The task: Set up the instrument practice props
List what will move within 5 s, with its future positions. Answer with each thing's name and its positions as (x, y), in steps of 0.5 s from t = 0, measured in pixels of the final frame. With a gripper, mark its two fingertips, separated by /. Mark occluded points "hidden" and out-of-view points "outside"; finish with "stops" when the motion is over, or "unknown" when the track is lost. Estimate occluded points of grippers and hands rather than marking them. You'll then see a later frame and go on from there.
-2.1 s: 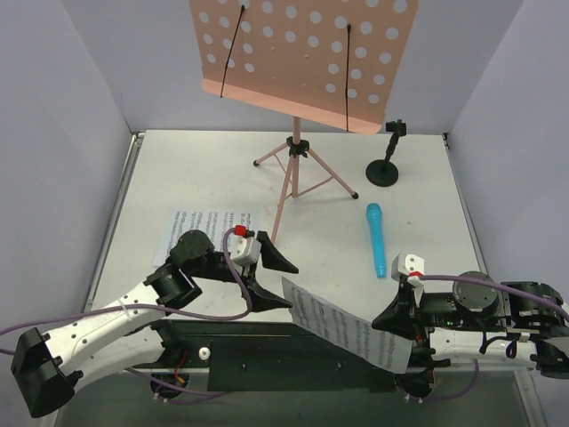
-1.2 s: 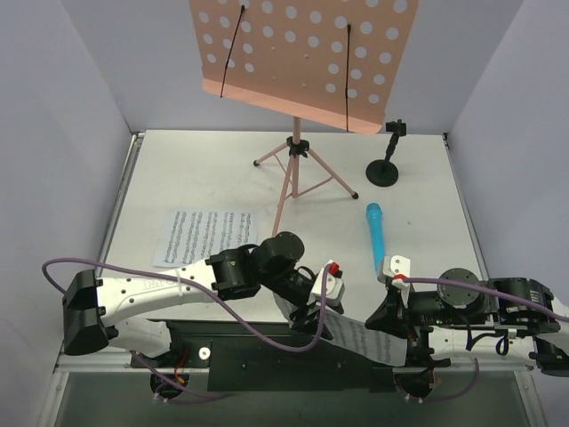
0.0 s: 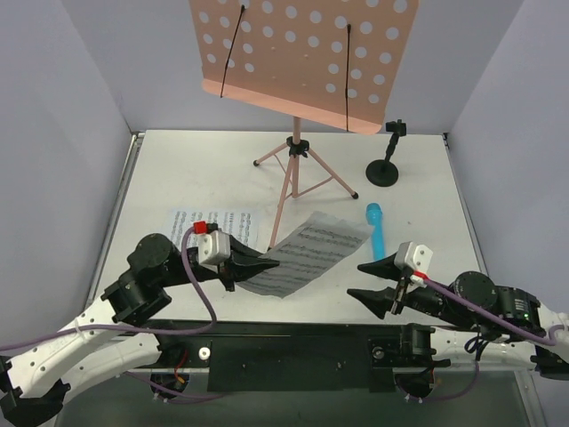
sheet music page: (304, 254) (298, 238) (289, 216) (292, 209) (299, 227) (304, 235) (303, 225) (298, 199) (310, 161) (339, 105) (375, 60)
robot's left gripper: (280, 262)/(280, 262) (260, 250)/(260, 250) (249, 222)/(249, 222) (255, 226)/(255, 226) (250, 237)/(250, 237) (258, 241)/(258, 241) (250, 214)/(255, 256) (224, 200)/(243, 236) (227, 202)/(248, 237) (245, 177)/(268, 212) (272, 127)/(302, 154)
robot's right gripper: (346, 290)/(353, 274) (327, 274)/(337, 252) (313, 270)/(323, 250) (329, 255)/(340, 232) (330, 256)/(339, 235) (325, 260)/(326, 256) (329, 239)/(329, 239) (326, 205)/(326, 205) (305, 168)/(305, 168) (343, 108)/(343, 108) (410, 44)/(410, 44)

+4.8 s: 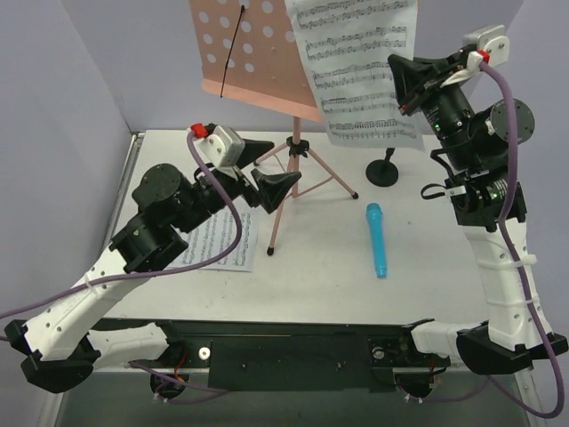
sheet music page: (359, 67) (404, 58) (426, 60) (426, 62) (426, 62) (425, 62) (408, 61) (382, 59) (366, 55) (353, 51) (348, 50)
robot's left gripper: (272, 144)/(300, 173) (277, 93)/(307, 118) (314, 75)/(341, 97) (323, 60)/(345, 75) (345, 67)/(358, 77) (353, 72)/(354, 73) stops
robot's right gripper: (392, 59)/(392, 59) (448, 34)/(448, 34) (473, 46)/(473, 46) (463, 52)/(463, 52) (463, 54)/(463, 54) (460, 56)/(460, 56) (460, 52)/(460, 52) (416, 48)/(416, 48) (405, 43)/(405, 43) (387, 42)/(387, 42) (383, 38)/(383, 38)

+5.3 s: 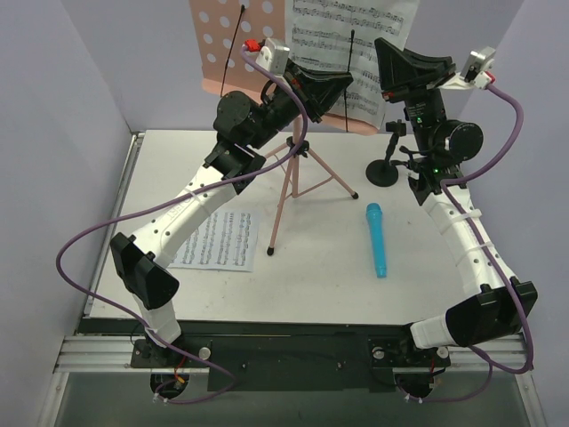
robot's left gripper: (350, 74)/(351, 76) (351, 75)/(351, 75) (349, 75)/(352, 77) (338, 75)/(350, 86) (261, 90)/(278, 100) (213, 184)/(234, 186) (204, 253)/(221, 242) (209, 272)/(218, 256) (207, 273)/(215, 256) (211, 274)/(219, 255) (215, 270)/(219, 251)
robot's right gripper: (382, 40)/(382, 40) (384, 48)/(384, 48) (387, 50)/(387, 50) (387, 52)/(394, 48) (412, 71)/(432, 67) (425, 143)/(443, 142) (312, 229)/(328, 224) (238, 216)/(243, 214) (241, 214)/(241, 214) (247, 217)/(247, 217) (249, 230)/(249, 230)

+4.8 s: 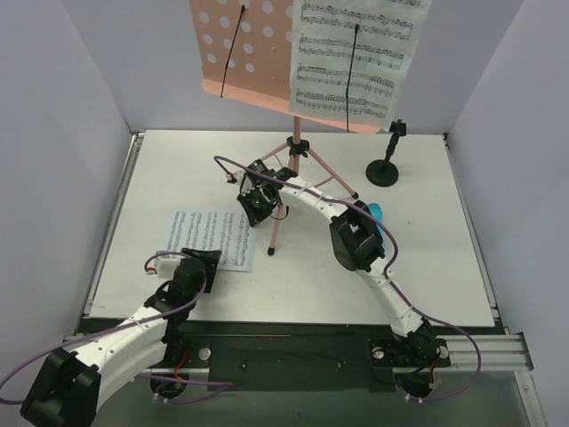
sheet music page: (207, 238) (204, 239) (197, 239) (212, 198) (258, 224) (284, 244) (269, 250) (263, 256) (275, 250) (286, 247) (290, 244)
robot's left gripper: (214, 272)/(219, 252) (213, 266)/(216, 256) (209, 257)/(209, 257) (216, 228)/(216, 228) (253, 266)/(253, 266) (251, 282)/(251, 282) (252, 286)/(252, 286) (247, 289)/(247, 289) (262, 283)/(262, 283) (270, 281)/(270, 281) (270, 280)/(270, 280)
robot's right gripper: (249, 226)/(249, 226) (247, 233)/(247, 233) (247, 240)/(247, 240) (258, 243)/(265, 233) (316, 254)/(325, 238) (337, 253)/(350, 234) (327, 242)/(346, 229) (330, 199)/(328, 212) (308, 211)/(302, 228) (307, 217)/(302, 226) (307, 222)/(306, 223)

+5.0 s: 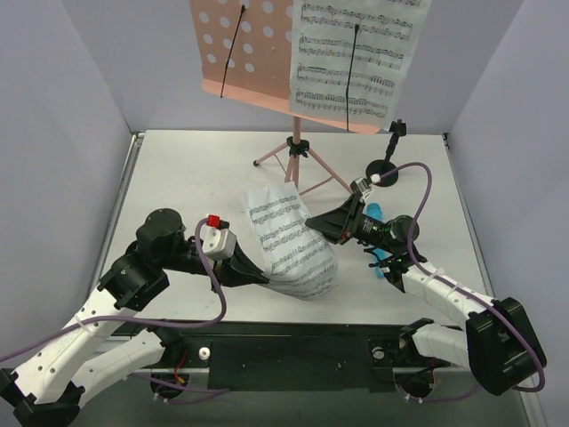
sheet music page: (290, 244) (294, 244) (298, 248) (301, 252) (306, 257) (313, 241) (317, 236) (319, 245) (319, 261) (317, 260) (318, 255)
robot's left gripper: (270, 280)/(270, 280) (266, 277)/(266, 277) (262, 272)/(262, 272) (261, 270)/(261, 270) (258, 266)/(258, 266) (259, 261)/(259, 261) (262, 248)/(261, 273) (272, 237)/(270, 267) (282, 246)/(280, 263) (280, 254)/(280, 254) (281, 252)/(281, 252)
robot's right gripper: (308, 222)/(306, 224) (312, 226)/(308, 230) (321, 224)/(317, 226) (329, 228)/(324, 230) (340, 255)/(334, 250) (338, 260)/(335, 256) (338, 252)/(338, 252) (341, 264)/(341, 264) (343, 279)/(343, 279) (341, 275)/(341, 275) (345, 268)/(345, 263)

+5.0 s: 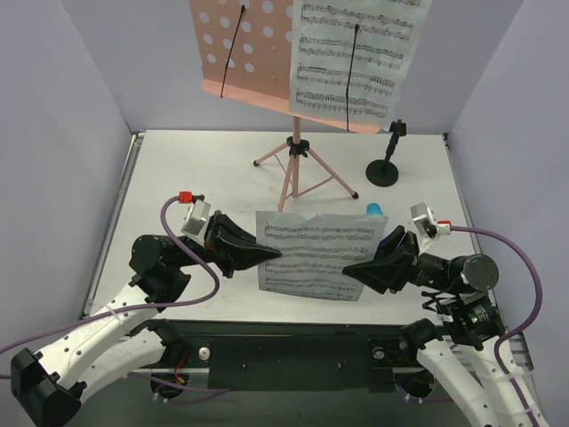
sheet music page: (318, 255) (322, 245) (317, 200) (292, 148) (289, 86) (291, 50) (303, 44) (301, 44) (293, 42) (273, 41) (249, 39)
robot's left gripper: (281, 252)/(281, 252) (281, 223)/(282, 253) (220, 139)/(238, 159) (207, 89)/(228, 104) (198, 52)/(222, 68) (212, 43)/(234, 60) (224, 33)/(245, 51) (229, 39)/(238, 44) (233, 46)/(233, 46) stops
robot's right gripper: (345, 268)/(345, 263) (346, 253)/(346, 253) (338, 210)/(338, 210) (315, 153)/(315, 153) (310, 82)/(310, 82) (316, 38)/(316, 38) (330, 18)/(330, 18) (329, 20)/(329, 20) (328, 17)/(328, 17) (301, 22)/(301, 22) (273, 22)/(273, 22)

